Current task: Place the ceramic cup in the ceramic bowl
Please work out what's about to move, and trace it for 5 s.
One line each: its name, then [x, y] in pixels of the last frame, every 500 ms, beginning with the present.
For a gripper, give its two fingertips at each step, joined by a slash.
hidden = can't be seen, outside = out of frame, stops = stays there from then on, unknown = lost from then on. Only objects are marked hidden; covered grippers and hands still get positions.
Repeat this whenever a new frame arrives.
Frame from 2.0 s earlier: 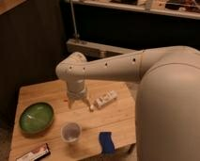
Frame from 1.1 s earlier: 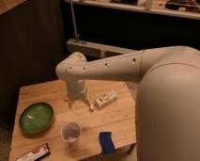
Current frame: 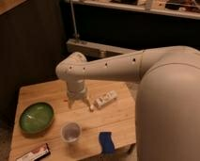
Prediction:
translucent white cup: [71, 133] [71, 133] [71, 133] [71, 133] [71, 133] [71, 133] [71, 133] [71, 133] [67, 134] [63, 136] [63, 134]
robot's right gripper: [70, 105]/[90, 103] [74, 105]/[93, 106] [84, 106]/[98, 112] [84, 108]/[98, 112] [79, 112]/[95, 115] [73, 117]/[90, 118] [68, 124]/[87, 123] [66, 131]/[85, 130] [69, 133]/[77, 132] [71, 133]/[72, 133] [70, 131]/[72, 130]

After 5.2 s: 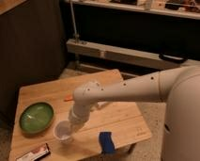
translucent white cup: [64, 132] [73, 107] [64, 84] [56, 77] [52, 78] [41, 86] [32, 96] [30, 104] [29, 107] [32, 106] [35, 110]
robot's right gripper: [74, 126]/[75, 126] [84, 102]/[85, 102] [73, 77]/[75, 78] [64, 73]/[66, 73] [64, 74]/[65, 74] [50, 82]/[52, 81] [43, 91]/[44, 91] [36, 98]/[38, 97] [38, 102]/[39, 101] [35, 100]/[42, 98] [33, 107]/[52, 101]

